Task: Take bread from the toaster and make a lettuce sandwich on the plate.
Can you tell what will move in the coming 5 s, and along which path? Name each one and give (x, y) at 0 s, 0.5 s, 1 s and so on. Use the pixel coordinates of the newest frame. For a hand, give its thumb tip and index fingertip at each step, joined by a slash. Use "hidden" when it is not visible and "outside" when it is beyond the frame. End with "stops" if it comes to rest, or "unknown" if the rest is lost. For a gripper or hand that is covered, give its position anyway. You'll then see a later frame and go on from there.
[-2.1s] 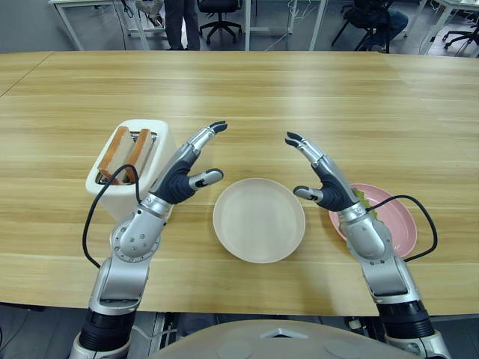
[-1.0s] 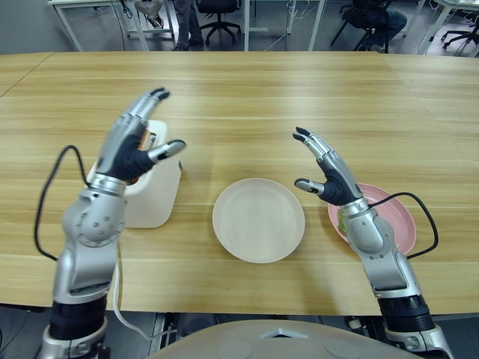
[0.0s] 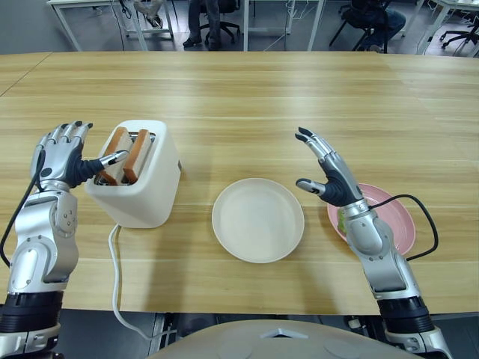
slice of white bread: (120, 159) (120, 159) (121, 159) (122, 160) (122, 160) (122, 160) (122, 160) (122, 159) (112, 144) (106, 108) (246, 166)
left robot hand: (127, 153)/(92, 125) (122, 158)/(85, 134) (123, 159)/(96, 138) (123, 160)/(108, 143) (124, 160)/(111, 144) (124, 160)/(111, 144) (124, 160)/(111, 144) (124, 158)/(111, 142) (110, 137)/(96, 125) (97, 102)/(81, 87) (239, 151)/(237, 134)
right robot hand: (296, 182)/(296, 135) (298, 185)/(297, 138) (299, 185)/(298, 138) (299, 184)/(299, 138) (299, 184)/(299, 138) (299, 184)/(299, 138) (299, 184)/(299, 138) (300, 182)/(301, 136) (300, 182)/(301, 136) (308, 184)/(310, 137) (349, 200)/(356, 151)

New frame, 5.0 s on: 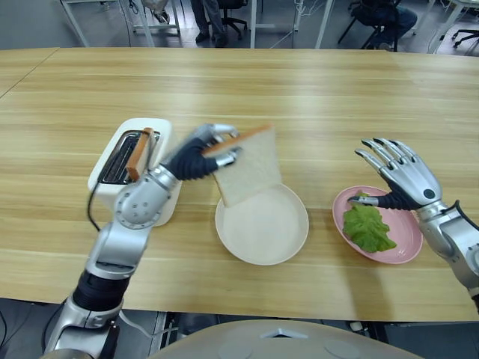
slice of white bread: (246, 166) (259, 217) (272, 235) stops
slice of white bread: (140, 158) (140, 158) (140, 158) (140, 158) (140, 158) (140, 158) (141, 157) (143, 151) (162, 116) (223, 120) (266, 198)
green lettuce leaf: (364, 221) (364, 221) (364, 221) (375, 212) (331, 189) (288, 188) (263, 212) (265, 221) stops
beige plate: (259, 221) (259, 221) (269, 232) stops
pink plate: (376, 222) (376, 222) (376, 222) (382, 211) stops
left robot hand: (239, 151)/(237, 134) (263, 200)/(263, 188) (273, 214)/(271, 197) (270, 185)/(266, 154) (194, 158)/(170, 126) (154, 150)/(121, 122) (159, 159)/(135, 140) (149, 147)/(135, 131) (156, 106)/(143, 92) (202, 107)/(190, 96) (255, 180)/(249, 170)
right robot hand: (349, 200)/(356, 151) (370, 224)/(376, 182) (370, 238)/(370, 198) (382, 227)/(376, 209) (343, 199)/(338, 182) (303, 192)/(296, 177) (280, 224)/(266, 196) (280, 246)/(260, 194) (291, 233)/(278, 174) (313, 230)/(305, 161) (313, 260)/(296, 186)

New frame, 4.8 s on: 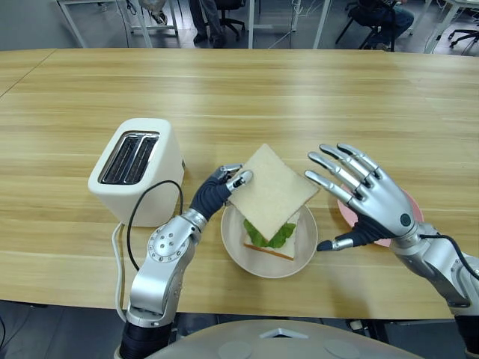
slice of white bread: (272, 231) (272, 231) (272, 231) (272, 231) (275, 221) (278, 212) (281, 209) (281, 212) (279, 212) (274, 197) (267, 173)
slice of white bread: (271, 192) (260, 207) (265, 217) (271, 227) (274, 218) (277, 209) (281, 206) (281, 209) (279, 209) (273, 194) (264, 170)
green lettuce leaf: (267, 221) (267, 221) (267, 221) (267, 221) (270, 212) (272, 203) (276, 199) (276, 200) (274, 200) (270, 186) (263, 163)
beige plate: (269, 232) (269, 232) (269, 232) (269, 232) (274, 221) (277, 215) (281, 211) (280, 212) (278, 212) (272, 197) (264, 172)
left robot hand: (251, 174)/(242, 167) (262, 188)/(258, 175) (269, 199)/(267, 187) (277, 210)/(276, 198) (281, 203)/(281, 189) (301, 179)/(308, 150) (285, 163)/(293, 129) (238, 163)/(243, 147) (222, 255)/(232, 241) (220, 266)/(231, 254) (228, 223)/(235, 212)
right robot hand: (317, 248)/(305, 174) (307, 279)/(281, 205) (296, 292)/(265, 228) (284, 304)/(249, 251) (275, 270)/(249, 230) (272, 240)/(251, 215) (283, 210)/(264, 193) (301, 204)/(288, 193) (321, 279)/(312, 277) (310, 279)/(304, 278) (278, 229)/(273, 223)

